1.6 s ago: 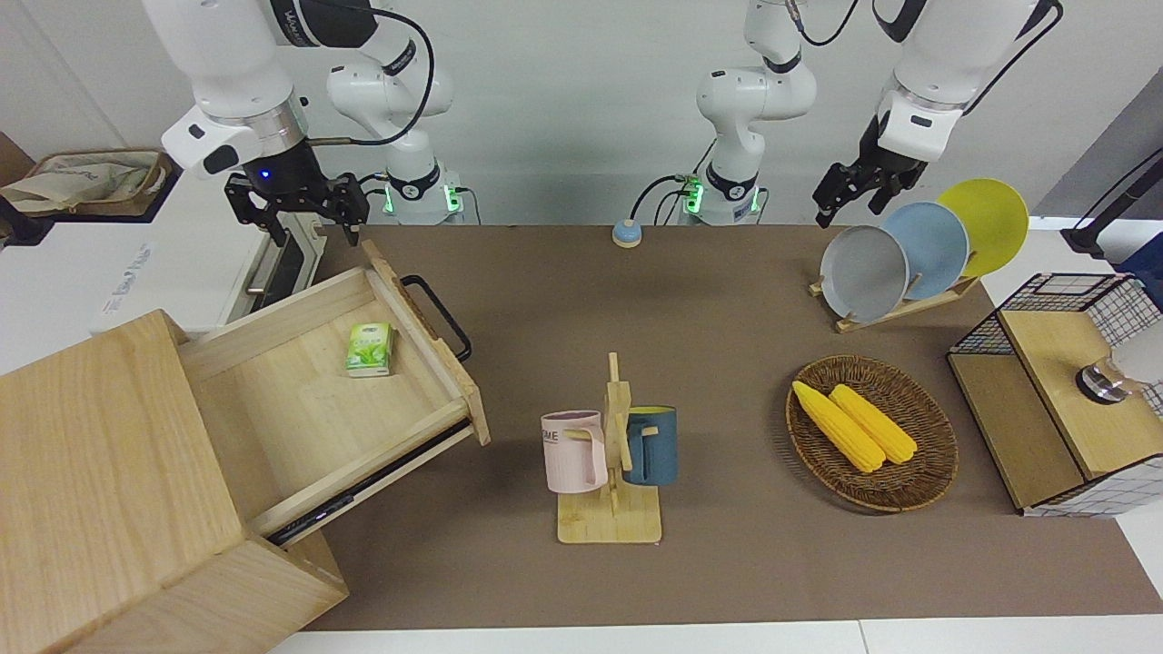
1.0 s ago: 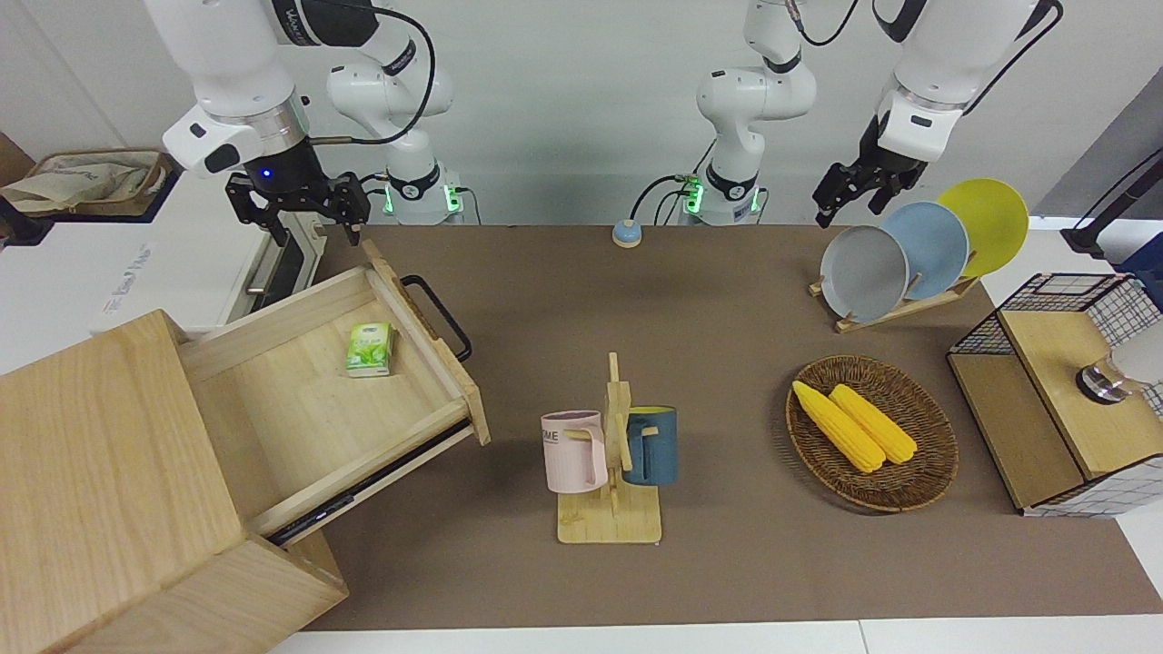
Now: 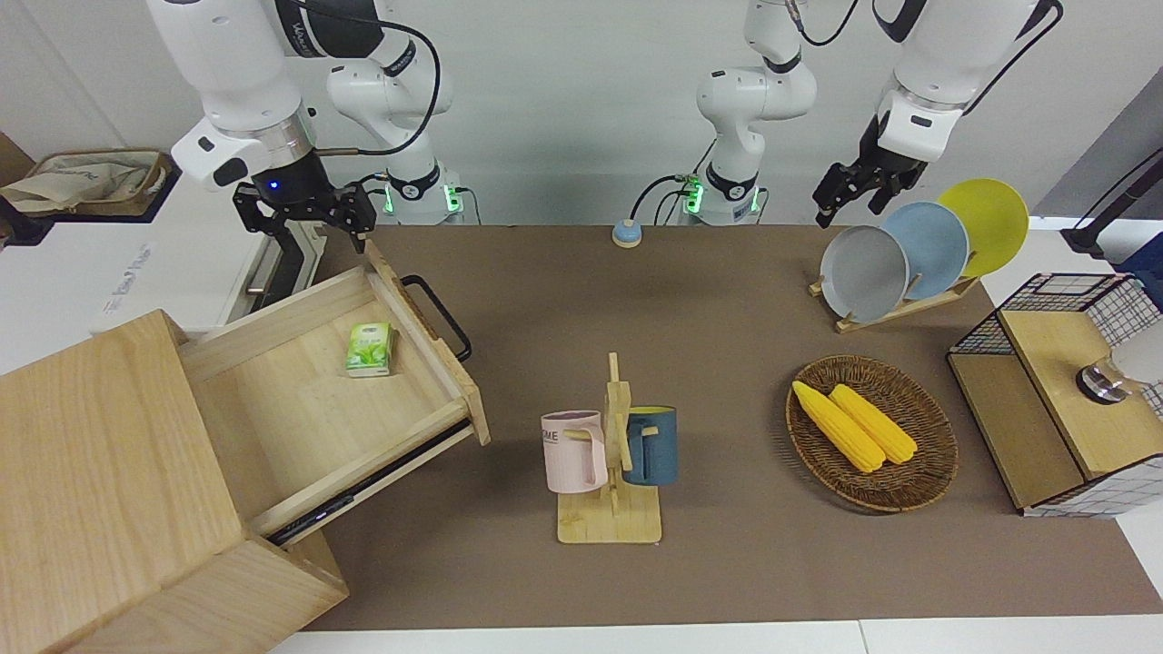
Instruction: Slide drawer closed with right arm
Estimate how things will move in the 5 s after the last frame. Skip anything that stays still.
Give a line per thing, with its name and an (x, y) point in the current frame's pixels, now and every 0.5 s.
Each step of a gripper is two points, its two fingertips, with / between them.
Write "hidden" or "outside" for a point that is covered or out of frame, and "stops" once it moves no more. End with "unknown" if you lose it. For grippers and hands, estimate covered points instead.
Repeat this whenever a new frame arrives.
robot's right gripper: (292, 248)/(358, 248) (297, 251)/(353, 250) (324, 252)/(326, 252) (323, 243)/(324, 243) (358, 222)/(359, 222) (453, 199)/(454, 199) (512, 238)/(512, 238) (528, 291)/(528, 291) (526, 323)/(527, 323) (502, 346)/(503, 347) (487, 363)/(487, 363)

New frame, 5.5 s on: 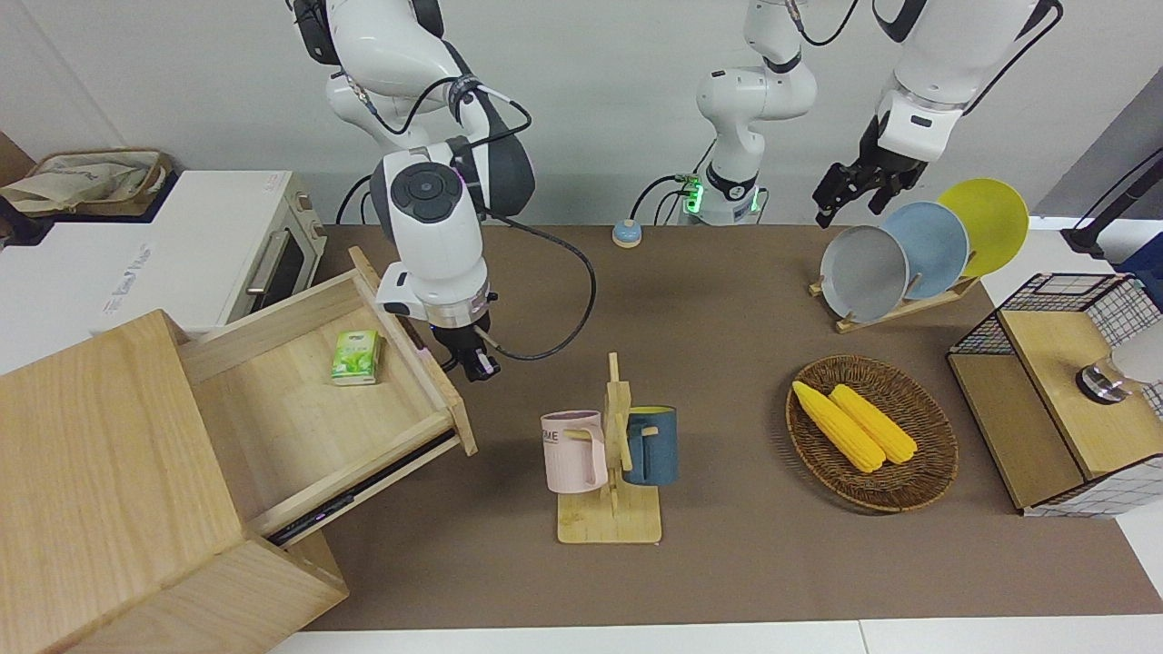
wooden drawer with black handle: (312, 400) (277, 418) (236, 440) (196, 461) (167, 476) (150, 485) (133, 495) stops
small green packet: (356, 358) (320, 375) (280, 394) (240, 415) (213, 429) hidden hidden hidden hidden hidden hidden
robot's right gripper: (473, 376)/(474, 376) (445, 388)/(445, 388) (396, 399)/(396, 399) (357, 404)/(357, 405) (338, 415)/(338, 416) (307, 417)/(307, 417) (293, 416)/(293, 416) (294, 416)/(295, 417) (297, 416)/(297, 417) (335, 403)/(335, 403) (410, 356)/(410, 356)

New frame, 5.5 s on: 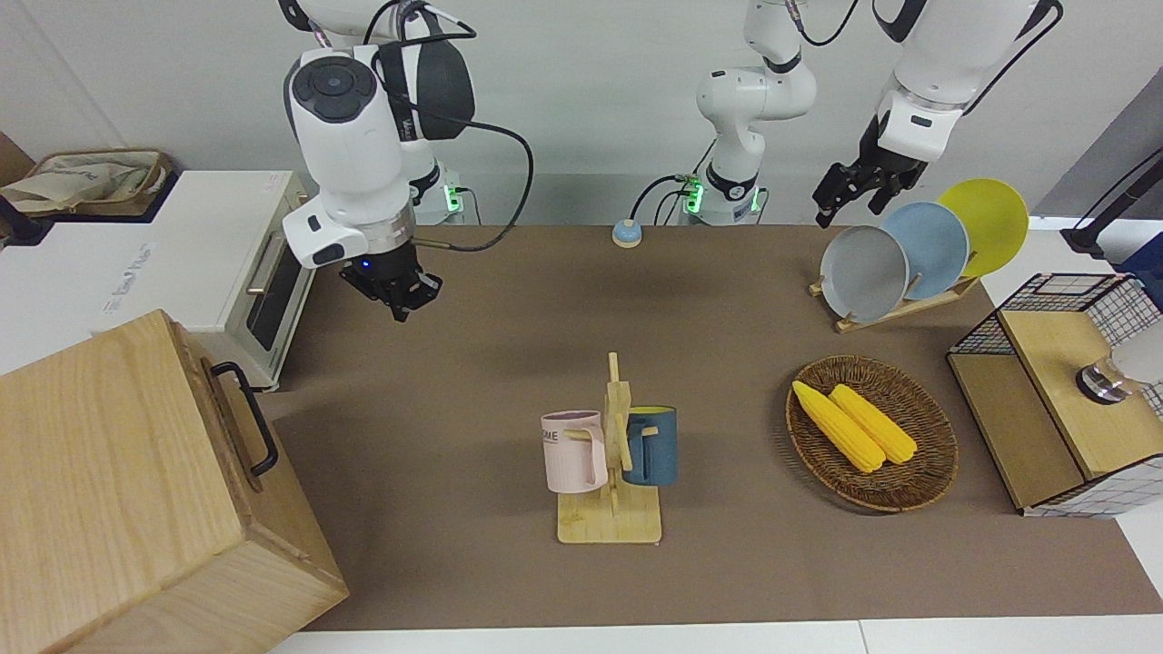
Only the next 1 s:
robot's right gripper: (403, 315)/(403, 315) (355, 284)/(355, 284) (336, 275)/(344, 274)

